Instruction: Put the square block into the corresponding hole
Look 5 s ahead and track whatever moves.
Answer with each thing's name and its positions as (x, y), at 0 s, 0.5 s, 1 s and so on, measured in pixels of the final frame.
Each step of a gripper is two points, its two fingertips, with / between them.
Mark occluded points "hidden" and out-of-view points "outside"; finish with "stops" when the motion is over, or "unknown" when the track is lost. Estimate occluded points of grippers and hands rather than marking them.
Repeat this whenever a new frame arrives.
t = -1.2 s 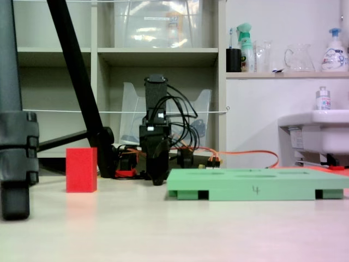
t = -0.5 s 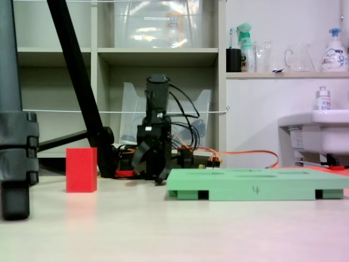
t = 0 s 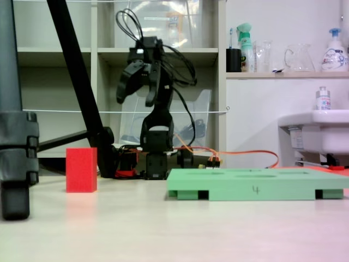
red square block: (81, 170) (81, 170) (81, 170) (86, 169) (105, 149) (159, 124) (243, 118) (277, 142) (289, 144) (292, 155) (292, 167)
black robot gripper: (120, 103)/(149, 106) (74, 116)/(118, 130) (62, 148)/(110, 159) (67, 159)/(107, 166) (89, 143)/(123, 147) (144, 120)/(176, 120) (227, 119)/(259, 112) (258, 142)/(291, 136) (269, 145)/(303, 136) (272, 157)/(306, 148) (266, 154)/(305, 148)

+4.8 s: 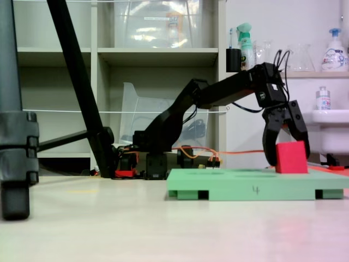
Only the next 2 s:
black robot gripper: (273, 165)/(307, 158) (256, 138)/(303, 133) (192, 94)/(209, 93) (160, 127)/(164, 128) (153, 177)/(156, 179)

